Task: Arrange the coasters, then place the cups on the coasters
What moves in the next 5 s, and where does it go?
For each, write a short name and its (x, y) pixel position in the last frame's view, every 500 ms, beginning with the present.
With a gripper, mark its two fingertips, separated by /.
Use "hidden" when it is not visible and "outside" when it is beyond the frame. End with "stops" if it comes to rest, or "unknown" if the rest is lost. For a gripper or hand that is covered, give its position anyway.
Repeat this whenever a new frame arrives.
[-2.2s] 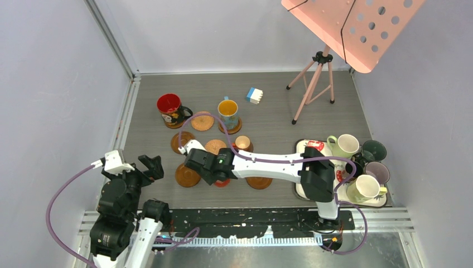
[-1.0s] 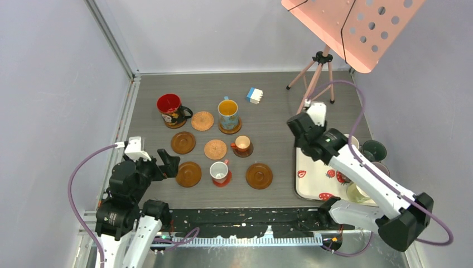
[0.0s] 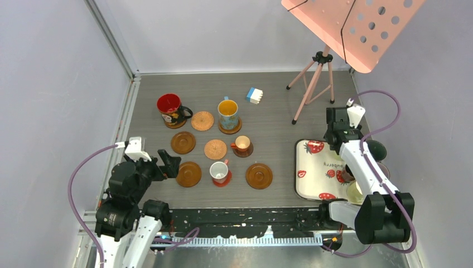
light green mug: (344, 146) (344, 146) (344, 147) (343, 147) (341, 147) (335, 144) (318, 137) (299, 138) (280, 151) (266, 162) (261, 168)
robot's right gripper: (335, 137)/(347, 143) (338, 135)/(349, 142) (338, 136)/(344, 141) (337, 136)/(344, 141) (339, 140)/(341, 141) (333, 140)/(335, 140) (315, 132)/(316, 133) (287, 128)/(289, 128) (270, 146)/(271, 146) (256, 160)/(258, 159) (251, 167)/(253, 166)

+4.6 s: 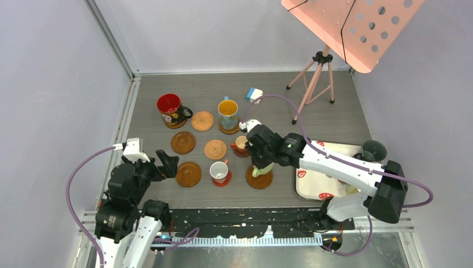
robot's right gripper: (255, 162)/(256, 161) (251, 167)/(252, 166) (250, 166)/(251, 165) (252, 169)/(253, 168) (251, 169)/(253, 168) (247, 168)/(253, 166) (250, 151)/(260, 149) (312, 138)/(324, 143) (347, 144)/(358, 153) (351, 154)/(361, 164) (346, 155)/(355, 164)

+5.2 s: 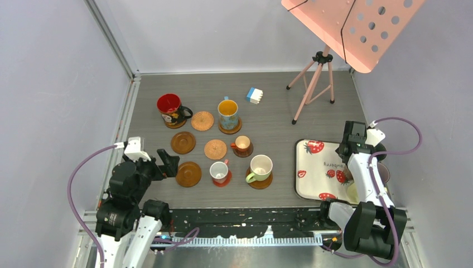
small dark brown cup: (350, 172) (346, 168) (342, 164) (333, 161) (321, 157) (317, 155) (304, 145) (290, 134) (279, 141) stops
robot's right gripper: (345, 155)/(354, 163) (347, 157)/(348, 158) (346, 155)/(347, 156) (330, 152)/(331, 153) (316, 151)/(317, 151) (314, 154)/(318, 155) (315, 147)/(317, 147) (289, 133)/(291, 133) (273, 141)/(275, 140) (272, 141)/(276, 140) (273, 132)/(278, 132)

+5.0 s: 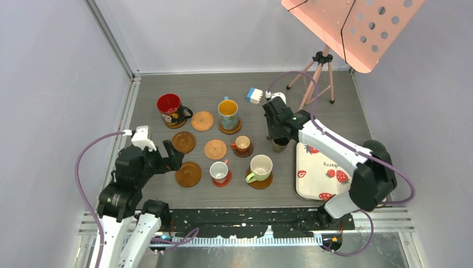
small dark brown cup: (279, 142) (279, 142) (279, 142) (279, 142) (280, 143) (282, 144) (286, 145) (287, 146) (284, 141) (277, 133) (266, 124)
robot's left gripper: (161, 155)/(183, 153) (200, 138)/(219, 140) (245, 125)/(260, 127) (262, 132)/(274, 133) (270, 133)/(280, 133) (272, 135)/(281, 136) (278, 136)/(288, 138) (282, 129)/(292, 133) (279, 137)/(287, 141) (279, 141)/(280, 141) (260, 116)/(261, 116)
robot's right gripper: (273, 133)/(277, 132) (290, 131)/(296, 131) (300, 137)/(312, 137) (304, 139)/(317, 140) (305, 140)/(318, 141) (305, 142)/(318, 142) (305, 142)/(319, 142) (307, 143)/(320, 143) (308, 143)/(322, 143) (308, 143)/(321, 143) (301, 144)/(322, 145)

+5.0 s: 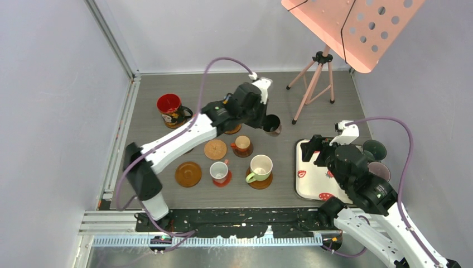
small dark brown cup: (271, 125) (216, 116) (180, 124) (189, 128) (188, 126) (177, 139) (177, 142) (188, 130) (199, 118) (203, 113) (202, 114)
robot's left gripper: (264, 119)/(265, 120) (199, 115)/(200, 115) (170, 126)/(171, 125) (180, 131)/(181, 131) (183, 123)/(184, 122) (166, 145)/(167, 144) (172, 145)/(173, 144) (195, 132)/(196, 131) (195, 114)/(196, 114) stops
robot's right gripper: (301, 144)/(322, 144) (297, 147)/(319, 147) (293, 149)/(316, 148) (291, 149)/(314, 148) (292, 145)/(314, 146) (291, 146)/(313, 147) (292, 144)/(315, 145) (292, 139)/(316, 140) stops

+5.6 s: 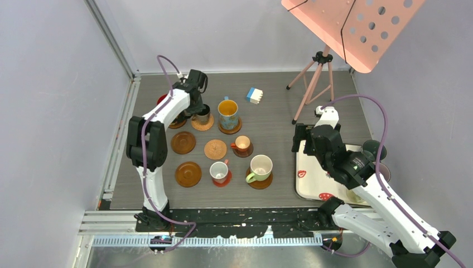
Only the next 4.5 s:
pale yellow mug: (364, 189) (364, 189) (364, 189) (364, 189) (364, 189) (364, 189) (364, 189) (364, 189) (362, 189) (354, 186)
robot's left gripper: (194, 112)/(195, 112) (195, 112)/(196, 111) (195, 105)/(201, 103) (201, 121)/(208, 121) (194, 149)/(205, 152) (190, 148)/(202, 152) (189, 147)/(202, 151) (188, 147)/(201, 151) stops
robot's right gripper: (295, 138)/(319, 138) (294, 139)/(318, 139) (292, 140)/(315, 140) (298, 143)/(321, 150) (334, 149)/(354, 166) (355, 160)/(370, 180) (356, 170)/(368, 189) (353, 172)/(363, 188) (353, 174)/(359, 185) (351, 175)/(351, 176)

